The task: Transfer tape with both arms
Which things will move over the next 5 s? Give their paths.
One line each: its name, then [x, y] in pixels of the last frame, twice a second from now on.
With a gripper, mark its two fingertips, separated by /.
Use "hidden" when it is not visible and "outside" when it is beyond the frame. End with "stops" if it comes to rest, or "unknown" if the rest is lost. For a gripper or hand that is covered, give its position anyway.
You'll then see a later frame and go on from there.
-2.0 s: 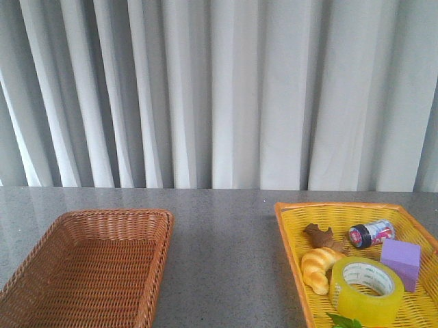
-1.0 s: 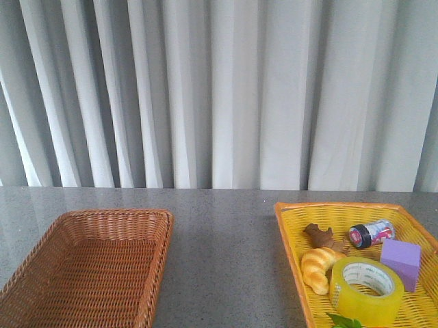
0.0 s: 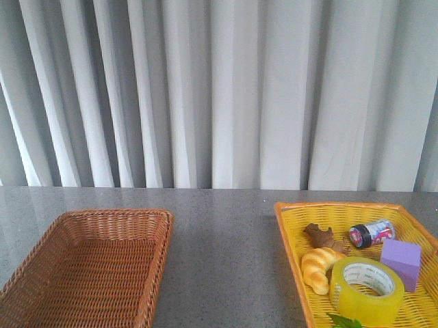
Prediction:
yellow tape roll: [367, 291] [367, 291] [367, 291] [367, 291] [367, 291] [367, 291] [367, 291] [366, 290] [372, 276] [311, 220] [219, 304]
robot's right gripper: outside outside outside outside outside [420, 303]/outside [388, 293]/[424, 299] [387, 295]/[402, 297] [397, 282]/[410, 284] [333, 217]/[344, 216] [233, 296]/[242, 289]

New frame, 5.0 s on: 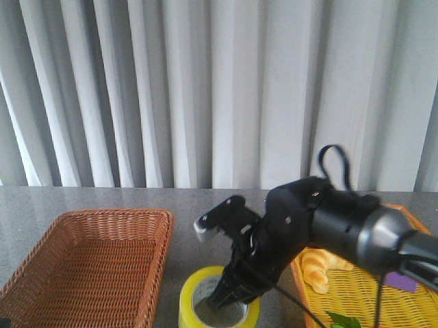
yellow tape roll: [219, 303] [223, 316] [233, 323] [233, 323] [233, 323] [233, 323] [233, 323] [233, 321] [220, 301] [148, 236] [76, 244]
robot's left gripper: outside outside outside [23, 321]/outside [152, 290]/[181, 320] [202, 289]/[227, 315] [215, 300]/[233, 319] [217, 308]/[225, 316] [214, 282]/[222, 290] [140, 208]/[149, 214] [56, 221]/[66, 225]
robot's right gripper: [233, 295]/[242, 288] [231, 306]/[243, 294] [240, 249]/[264, 234] [355, 314]/[385, 298] outside outside stops

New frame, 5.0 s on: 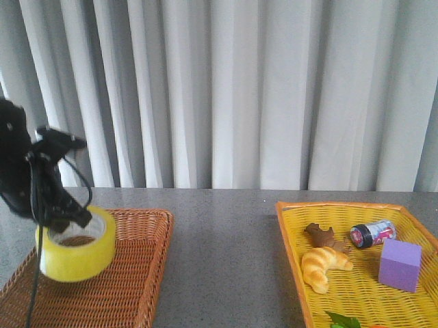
yellow tape roll: [76, 243] [92, 281] stops
robot's left gripper: [56, 220]/[66, 224] [75, 265]/[83, 269] [72, 247]/[99, 255] [18, 213]/[56, 222] outside outside outside outside outside outside outside

